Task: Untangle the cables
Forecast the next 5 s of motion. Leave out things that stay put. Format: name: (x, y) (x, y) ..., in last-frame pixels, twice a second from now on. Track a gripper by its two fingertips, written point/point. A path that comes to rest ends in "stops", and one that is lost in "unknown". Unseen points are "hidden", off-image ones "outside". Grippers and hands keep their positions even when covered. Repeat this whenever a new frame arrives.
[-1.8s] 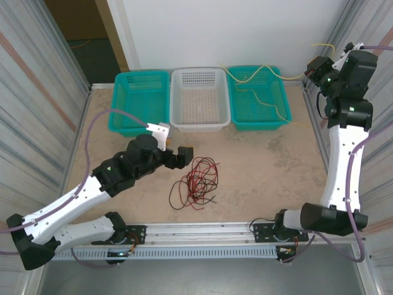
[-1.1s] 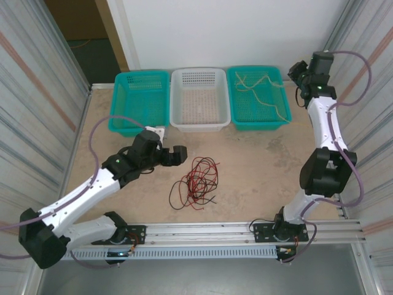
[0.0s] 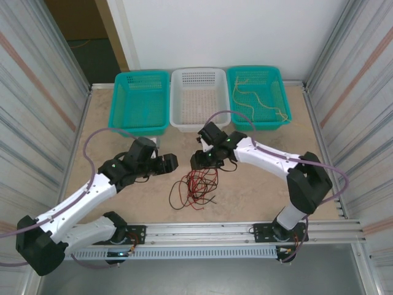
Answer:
short red cable: (201, 178) (202, 169) (202, 159) (209, 148) (208, 150) (203, 151) (197, 144) (190, 130) (190, 130) (190, 130) (187, 129)
red cable: (203, 174) (202, 164) (200, 153) (208, 142) (209, 142) (203, 141) (196, 132) (182, 124) (183, 125) (184, 126) (181, 125)
red cable: (194, 187) (198, 179) (202, 171) (202, 167) (201, 169) (199, 170) (194, 169) (198, 180) (202, 181) (205, 181) (206, 181)
short red cable: (200, 182) (202, 174) (204, 166) (205, 161) (205, 163) (202, 164) (199, 163) (203, 170) stops
black cable: (204, 175) (205, 169) (206, 163) (207, 157) (204, 159) (200, 159) (190, 155) (186, 159) (189, 161) stops
long black cable: (193, 187) (197, 179) (200, 171) (201, 171) (201, 173) (200, 174) (197, 173) (199, 186) (201, 187) (203, 189) (204, 189)
robot's left gripper: (161, 165)/(176, 162) (164, 166)/(177, 163) (181, 158)/(193, 156) (180, 161)/(192, 159) (181, 141)/(192, 143) (196, 137)/(199, 138) (194, 130)/(195, 130) (175, 118)/(176, 118) stops
robot's right gripper: (194, 166)/(204, 165) (196, 168)/(196, 168) (193, 146)/(193, 146) (212, 122)/(212, 122) (206, 134)/(206, 134) (201, 135)/(201, 135) (204, 151)/(213, 150) (223, 163)/(226, 163) (202, 143)/(217, 141) (196, 139)/(208, 137) (206, 132)/(207, 132)

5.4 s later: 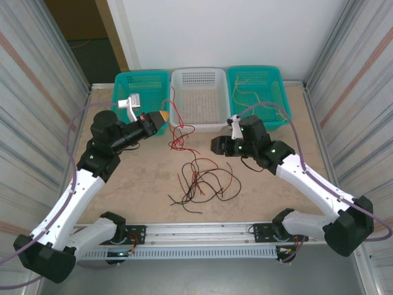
red cable: (177, 124) (181, 124) (182, 123) (182, 123) (181, 124) (183, 125) (185, 127) (185, 127) (184, 126) (184, 124) (183, 123)
robot's left gripper: (168, 115)/(168, 115) (171, 113)/(171, 113) (172, 113)/(172, 113) (171, 114)/(171, 114) (170, 116)/(171, 116) (172, 112)/(172, 111) (177, 115)/(177, 115) (172, 113)/(172, 113) (176, 112)/(176, 112) (176, 110)/(176, 110) (176, 108)/(176, 108)
robot's right gripper: (211, 144)/(219, 144) (193, 134)/(203, 132) (194, 123)/(202, 122) (206, 117)/(206, 118) (193, 131)/(207, 127) (191, 129)/(203, 123) (195, 124)/(196, 124) (208, 123)/(211, 122) (193, 127)/(205, 123) (192, 120)/(197, 118) (189, 115)/(193, 115)

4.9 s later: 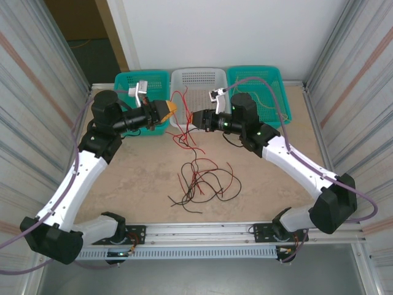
short red cable: (189, 125) (189, 125) (189, 124) (190, 121) (196, 110) (227, 102) (227, 93) (203, 104) (195, 115) stops
red cable: (183, 123) (183, 122) (183, 121) (183, 117) (178, 115) (153, 131) (154, 132) (170, 127) (181, 129) (192, 122) (202, 109)
black cable: (192, 156) (192, 156) (192, 155) (192, 153) (191, 150) (176, 157) (174, 159) (181, 155) (185, 155) (195, 153) (207, 148)
robot's left gripper: (176, 108)/(176, 108) (176, 108)/(176, 108) (175, 107)/(175, 107) (176, 103)/(176, 103) (175, 101)/(175, 101) (124, 124)/(124, 124) (149, 117)/(149, 117) (161, 115)/(161, 115) (177, 120)/(177, 120) (175, 118)/(175, 118) (165, 126)/(165, 126)
robot's right gripper: (190, 116)/(193, 115) (190, 114)/(191, 114) (193, 116)/(196, 116) (189, 118)/(196, 118) (192, 107)/(193, 107) (256, 92)/(257, 93) (229, 75)/(229, 75) (209, 90)/(219, 94) (189, 104)/(197, 109) (187, 106)/(187, 106) (224, 89)/(224, 89)

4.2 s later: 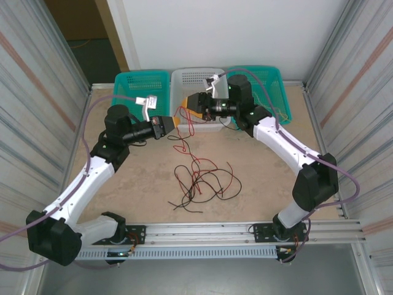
red cable: (185, 130) (196, 117) (206, 103) (217, 90) (207, 98) (198, 106) (197, 111) stops
black cable: (187, 155) (200, 151) (212, 146) (224, 141) (224, 141) (224, 141) (224, 141) (224, 141) (226, 139) (225, 122) (183, 100)
robot's left gripper: (179, 121)/(180, 121) (167, 119)/(167, 119) (157, 135)/(166, 134) (162, 147)/(173, 139) (168, 148)/(177, 141) (164, 154)/(173, 149) (178, 152)/(188, 149) (216, 152)/(228, 156) (219, 154)/(220, 154) (229, 133)/(229, 133) (182, 100)/(183, 100)
robot's right gripper: (182, 105)/(187, 109) (205, 98)/(205, 98) (240, 75)/(240, 76) (229, 65)/(230, 65) (219, 59)/(219, 60) (215, 58)/(221, 61) (226, 77)/(233, 82) (245, 132)/(254, 137) (249, 136)/(255, 138) (253, 129)/(259, 132) (241, 133)/(247, 134)

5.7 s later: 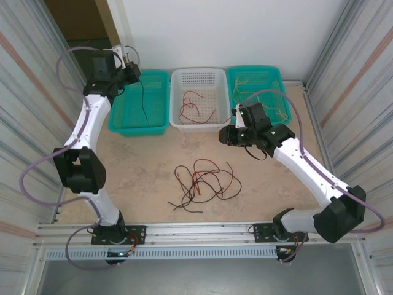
red cable: (204, 181) (204, 181) (204, 181) (206, 175) (210, 159) (212, 142) (218, 126) (223, 116) (220, 118) (199, 110) (187, 101)
black cable: (139, 78) (146, 101) stops
robot's left gripper: (138, 70)/(139, 69) (140, 89)/(151, 85) (173, 142)/(184, 144) (181, 161)/(192, 167) (199, 149)/(212, 160) (195, 138)/(212, 151) (197, 134)/(209, 142) (204, 133)/(204, 134) (221, 157)/(221, 157) (198, 121)/(198, 121) (190, 99)/(190, 99)
robot's right gripper: (220, 136)/(226, 137) (221, 154)/(231, 155) (227, 175)/(234, 176) (227, 170)/(227, 170) (226, 136)/(226, 136) (227, 117)/(227, 117) (235, 101)/(235, 101) (240, 90)/(241, 90) (237, 88)/(237, 88) (225, 93)/(235, 97) (199, 130)/(211, 130)

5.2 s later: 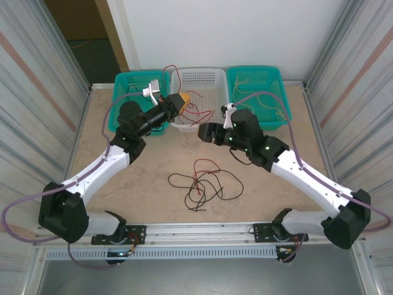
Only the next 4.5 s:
red cable: (186, 100) (183, 98) (185, 97) (183, 71) (194, 77) (208, 102) stops
short red cable: (204, 171) (204, 171) (204, 171) (204, 171) (204, 171) (204, 171) (204, 171) (203, 172) (202, 167) (201, 151)
robot's left gripper: (189, 97)/(189, 97) (185, 98)/(185, 97) (184, 84)/(184, 83) (183, 63)/(184, 63) (198, 68)/(199, 68) (194, 94)/(211, 91) (171, 109)/(187, 110) (159, 144)/(174, 145) (163, 144)/(177, 144) (168, 133)/(183, 134)
robot's right gripper: (199, 129)/(211, 130) (197, 118)/(198, 118) (193, 138)/(193, 137) (221, 143)/(230, 143) (243, 144)/(252, 145) (245, 147)/(253, 149) (218, 169)/(229, 169) (211, 169)/(222, 172) (216, 169)/(217, 169) (215, 141)/(216, 141)

